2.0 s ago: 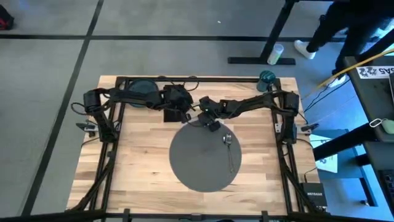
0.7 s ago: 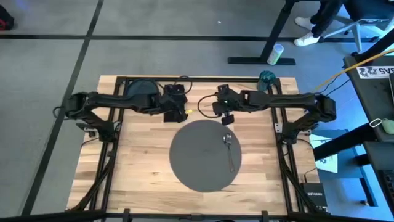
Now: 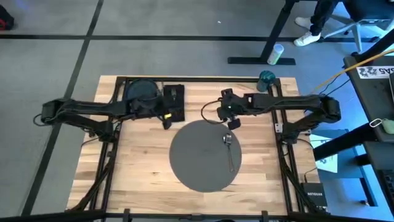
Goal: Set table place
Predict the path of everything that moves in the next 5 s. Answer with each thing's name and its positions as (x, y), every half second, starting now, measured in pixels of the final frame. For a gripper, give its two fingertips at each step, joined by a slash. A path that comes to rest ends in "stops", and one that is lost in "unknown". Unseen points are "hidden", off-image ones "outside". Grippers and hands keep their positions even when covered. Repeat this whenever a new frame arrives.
round gray placemat: (205, 156) (205, 156) (205, 156) (205, 156) (205, 156) (205, 156) (207, 156) (213, 158) stops
metal knife: hidden hidden (228, 148) (228, 152) (222, 155) (218, 163) (219, 161) (225, 158) stops
metal spoon: (230, 152) (230, 152) (230, 152) (230, 152) (230, 152) (230, 152) (231, 151) (236, 147) stops
left gripper: (174, 109)/(174, 107) (166, 112)/(166, 111) (163, 112)/(163, 111) (162, 112)/(162, 110) (162, 112)/(162, 110) (162, 112)/(162, 110) (162, 112)/(162, 110) (162, 112)/(162, 111) (164, 119)/(164, 118) (171, 136)/(171, 135) (178, 148)/(179, 146)
right gripper: (218, 113)/(218, 111) (227, 119)/(227, 117) (228, 130)/(227, 128) (224, 139)/(223, 136) (220, 150)/(219, 147) (216, 158)/(215, 155) (216, 156)/(216, 153) (220, 153)/(219, 150) (219, 154)/(221, 146) (222, 151)/(221, 136) (222, 150)/(221, 134)

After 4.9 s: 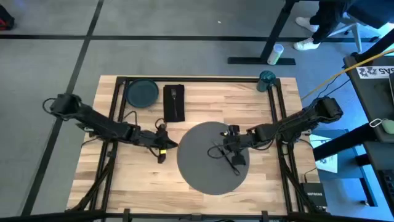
round gray placemat: (213, 158) (213, 158) (212, 152) (209, 147) (208, 144) (209, 142) (208, 142) (208, 143) (207, 142) stops
metal knife: (225, 158) (225, 158) (223, 154) (220, 150) (219, 148) (219, 146) (219, 146) (219, 146) (218, 145) stops
metal spoon: (236, 147) (236, 147) (235, 147) (231, 145) (230, 142) (230, 139) (230, 139) (229, 139) (228, 139) stops
left gripper: (178, 146)/(179, 144) (179, 155)/(180, 152) (178, 146)/(179, 144) (176, 139)/(176, 136) (176, 135)/(176, 133) (176, 135)/(176, 133) (176, 140)/(176, 138) (178, 151)/(179, 148) (179, 156)/(180, 154) (178, 154)/(179, 152) (177, 153)/(178, 151)
right gripper: (222, 150)/(221, 134) (223, 150)/(222, 134) (220, 149)/(219, 134) (215, 144)/(213, 129) (213, 141)/(211, 129) stops

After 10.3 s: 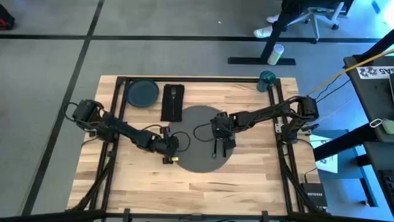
round gray placemat: (201, 139) (201, 138) (200, 139) (200, 139) (200, 140) (200, 141) (203, 144) (203, 146) stops
metal knife: (216, 139) (215, 138) (215, 138) (214, 139) (214, 139) (214, 142) (216, 145) (217, 147) (219, 147) stops
metal spoon: (223, 138) (223, 138) (223, 138) (222, 138) (222, 139) (223, 141) (225, 145) (227, 147) (229, 147) stops
left gripper: (174, 152)/(174, 149) (174, 152)/(174, 149) (173, 153)/(174, 150) (172, 154)/(173, 151) (172, 154)/(173, 151) (173, 154)/(173, 151) (173, 155)/(174, 153) (174, 157)/(174, 154) (175, 156)/(176, 153) (180, 154)/(180, 151) (180, 140)/(180, 136)
right gripper: (216, 134)/(215, 131) (215, 134)/(214, 130) (217, 133)/(215, 125) (219, 133)/(217, 121) (222, 136)/(220, 127) (223, 138)/(222, 133) (225, 142)/(223, 137) (226, 144)/(225, 139) (228, 143)/(227, 138) (229, 140)/(228, 135) (228, 137)/(227, 133)

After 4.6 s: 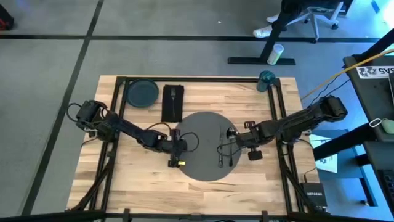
left gripper: (181, 154)/(182, 151) (179, 137)/(180, 133) (173, 116)/(172, 110) (168, 112)/(166, 105) (155, 108)/(152, 101) (152, 108)/(149, 100) (149, 108)/(145, 99) (147, 106)/(144, 99) (147, 103)/(146, 100) (146, 107)/(146, 104) (146, 111)/(145, 109)

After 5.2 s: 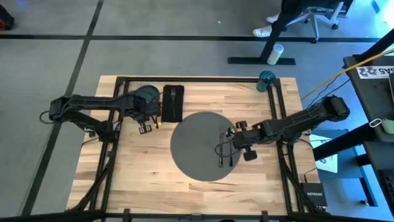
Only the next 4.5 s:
dark teal plate: (144, 99) (156, 109) (167, 118) (178, 125) (193, 131) (197, 135) (199, 136) (201, 139) stops
left gripper: (146, 113)/(145, 110) (155, 123)/(155, 121) (163, 132)/(163, 129) (173, 139)/(173, 136) (186, 144)/(186, 142) (191, 148)/(191, 145) (193, 150)/(194, 148) (194, 153)/(195, 151) (195, 155)/(196, 152) (195, 157)/(196, 152)
right gripper: (228, 139)/(227, 136) (232, 146)/(231, 144) (234, 144)/(233, 142) (235, 138)/(235, 137) stops

